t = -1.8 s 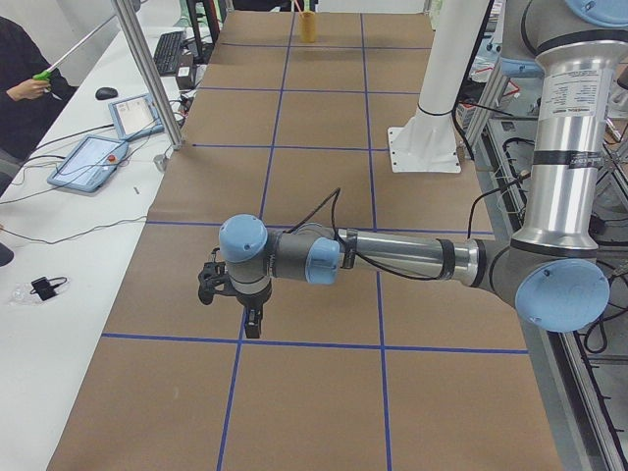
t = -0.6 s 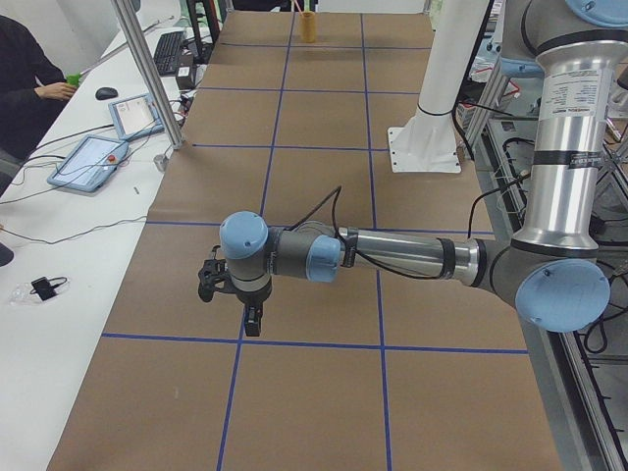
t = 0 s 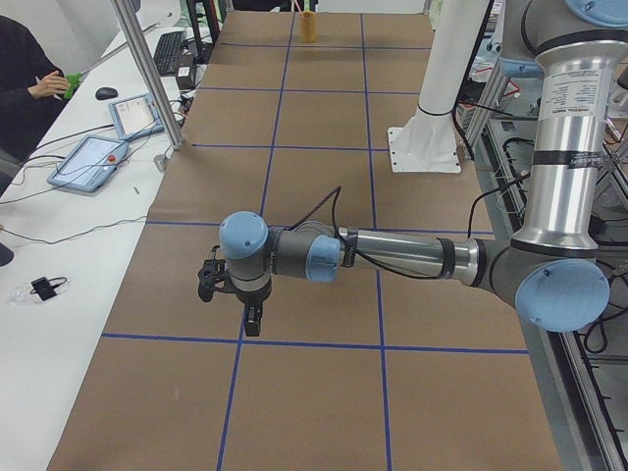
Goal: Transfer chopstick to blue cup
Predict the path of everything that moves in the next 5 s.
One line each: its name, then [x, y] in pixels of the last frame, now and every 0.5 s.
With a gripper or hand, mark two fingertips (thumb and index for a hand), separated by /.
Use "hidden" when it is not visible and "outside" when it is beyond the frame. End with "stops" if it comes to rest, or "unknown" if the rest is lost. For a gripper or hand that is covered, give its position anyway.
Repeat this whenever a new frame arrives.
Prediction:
blue cup: hidden hidden hidden [304, 244] [304, 244] [304, 244] [304, 244] [300, 235] [291, 202] [284, 144] [275, 123]
human hand: [59, 73]/[69, 82] [75, 77]/[86, 85] [92, 82]/[103, 88] [105, 86]/[118, 90] stops
robot's left gripper: [256, 330]/[260, 296] [251, 318]/[257, 284] [254, 269]/[262, 240] [274, 258]/[278, 231] [291, 256]/[292, 229] [298, 258]/[299, 233] [299, 258]/[301, 239] [302, 246]/[302, 245] [282, 208]/[282, 206] [286, 142]/[285, 141] [278, 124]/[278, 124]

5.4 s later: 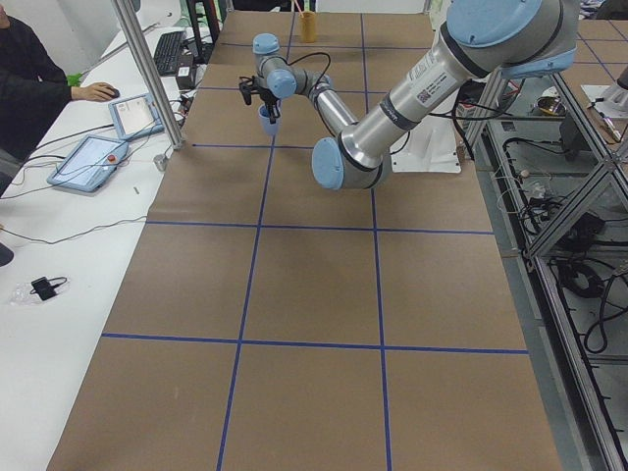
blue cup: [269, 120] [271, 130] [273, 135] stops
robot's left gripper: [273, 124]/[273, 123] [274, 134]/[274, 133] [278, 138]/[277, 137] [283, 141]/[279, 126] [281, 140]/[277, 121] [281, 144]/[277, 124] [279, 143]/[275, 124] [277, 143]/[273, 123] [277, 143]/[273, 124] [276, 146]/[272, 126] [276, 149]/[272, 129]
robot's right gripper: [315, 4]/outside [314, 4]/outside [314, 4]/outside [314, 4]/outside [317, 4]/outside outside outside outside [295, 1]/outside [295, 3]/outside [295, 4]/[298, 1]

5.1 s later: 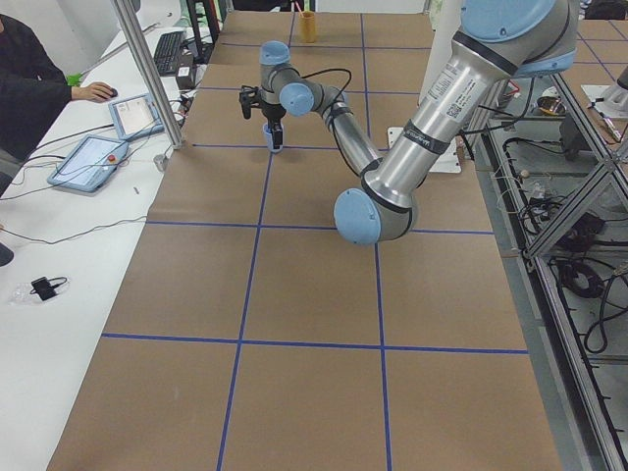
robot's left gripper: [276, 149]/[272, 130] [276, 149]/[272, 129] [277, 148]/[273, 128] [277, 148]/[273, 128] [277, 148]/[273, 128] [277, 148]/[273, 129] [277, 148]/[273, 129] [277, 149]/[272, 130] [275, 148]/[271, 129] [258, 157]/[257, 137] [233, 191]/[240, 170]
robot's right gripper: [295, 4]/[298, 1] [295, 4]/[297, 1] [294, 4]/[296, 1] [294, 5]/[296, 1] [295, 4]/[296, 3] outside outside outside outside outside outside

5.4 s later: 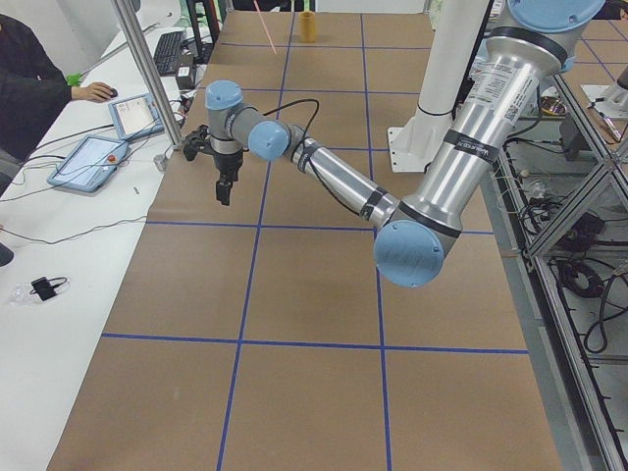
pink chopstick: [265, 27] [266, 54] [266, 81] [267, 104] [266, 112] [266, 119] stops
robot's left gripper: [226, 205]/[234, 183] [224, 212]/[233, 189] [223, 217]/[231, 194] [223, 218]/[231, 195] [223, 221]/[231, 198] [221, 222]/[228, 199] [218, 247]/[229, 222] [229, 273]/[237, 246] [235, 301]/[242, 270] [241, 314]/[249, 282] [247, 323]/[253, 290]
robot's right gripper: [254, 3]/[255, 3] [257, 42]/[258, 41] [254, 66]/[255, 65] [256, 83]/[257, 82] [256, 89]/[259, 84] [257, 72]/[265, 62] [271, 16]/[276, 9] [297, 3]/outside [309, 6]/outside stops

